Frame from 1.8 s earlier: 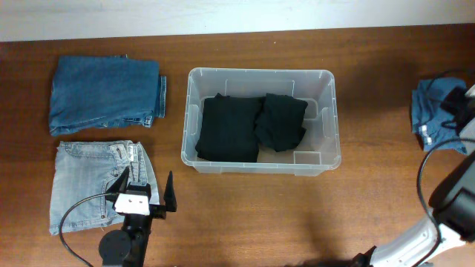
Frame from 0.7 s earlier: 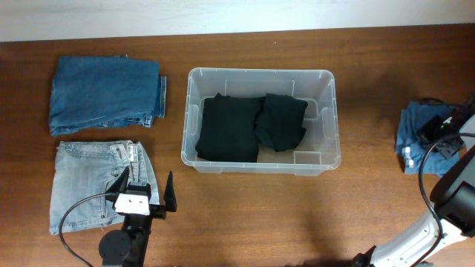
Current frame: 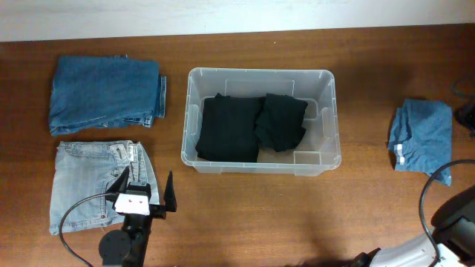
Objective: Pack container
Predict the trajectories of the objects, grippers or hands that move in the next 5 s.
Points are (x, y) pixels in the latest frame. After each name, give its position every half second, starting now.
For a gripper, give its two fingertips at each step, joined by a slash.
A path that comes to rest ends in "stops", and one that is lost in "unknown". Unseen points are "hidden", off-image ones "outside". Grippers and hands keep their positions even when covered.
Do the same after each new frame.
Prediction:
blue shirt: (422, 138) (422, 138) (422, 138) (422, 138) (422, 138) (417, 135) (412, 108) (410, 116) (410, 117) (405, 116) (406, 104)
robot's right gripper: (462, 117)/outside (454, 131)/outside (440, 140)/(466, 149) (433, 141)/(460, 149) (432, 143)/(455, 149) (434, 136)/(440, 139) (434, 94)/(434, 94) (443, 112)/(451, 118) (437, 101)/(462, 112) (417, 115)/(440, 124) (409, 114)/(413, 115)

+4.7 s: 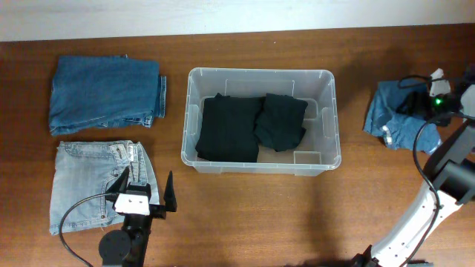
blue shirt: (402, 116) (408, 97) (415, 78) (378, 77) (317, 86) (273, 93) (268, 100) (267, 109) (269, 112) (272, 115) (274, 119)
robot's right gripper: (404, 112)/(426, 119) (400, 96)/(400, 96) (420, 53)/(420, 53) (367, 78)/(367, 78) (304, 67)/(304, 67) (262, 74)/(262, 74) (259, 79)/(260, 79) (264, 98)/(266, 99) (280, 101)/(309, 107) (276, 90)/(305, 90) (283, 96)/(312, 89)

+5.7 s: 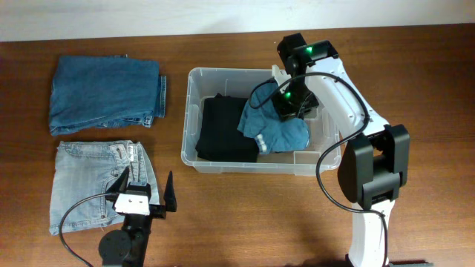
blue shirt: (273, 122) (266, 101) (279, 124) (284, 123) (284, 123) (286, 129) (286, 131) stops
robot's right gripper: (285, 118)/(290, 117) (276, 98)/(276, 98) (278, 119)/(292, 126) (299, 90)/(332, 93) (300, 114)/(300, 114) (302, 126)/(302, 126) (289, 103)/(290, 103) (273, 132)/(274, 132) (284, 113)/(288, 112) (287, 154)/(287, 154) (282, 104)/(282, 104)

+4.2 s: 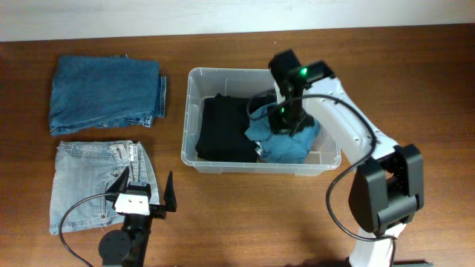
robot's right gripper: (282, 130)/(285, 130) (285, 148)/(285, 148) (282, 109)/(283, 109) (285, 114)/(285, 114) (284, 120)/(284, 120) (280, 143)/(280, 143) (305, 103)/(306, 103) (301, 129)/(301, 129) (289, 100)/(289, 100) (287, 139)/(288, 139) (270, 134)/(271, 134)

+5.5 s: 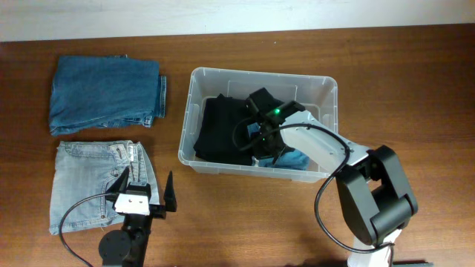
robot's left gripper: (128, 169)/(169, 173) (128, 169)/(169, 173) (128, 169)/(169, 173) (128, 169)/(169, 173) (128, 169)/(169, 173) (128, 169)/(169, 173) (128, 169)/(169, 173) (128, 169)/(169, 173) (107, 173)/(153, 173) (69, 166)/(122, 158) (56, 183)/(99, 159)
robot's right gripper: (270, 150)/(271, 150) (282, 101)/(282, 101) (285, 126)/(285, 126) (290, 106)/(291, 106) (362, 75)/(407, 83) (420, 104)/(461, 126) (426, 106)/(466, 129) stops

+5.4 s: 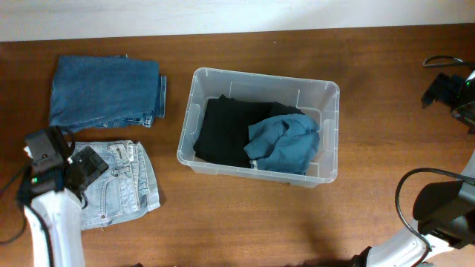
folded light blue jeans: (102, 185) (102, 185) (102, 185) (102, 185) (110, 182) (124, 176) stops
robot's left gripper: (60, 193)/(93, 166) (78, 198)/(107, 173) (97, 185)/(97, 185) (104, 185)/(104, 185) (133, 171)/(133, 171) (138, 159)/(143, 155) (69, 183)/(85, 161) (73, 188)/(91, 167) (75, 193)/(93, 172) (76, 193)/(95, 173) (81, 181)/(97, 162)

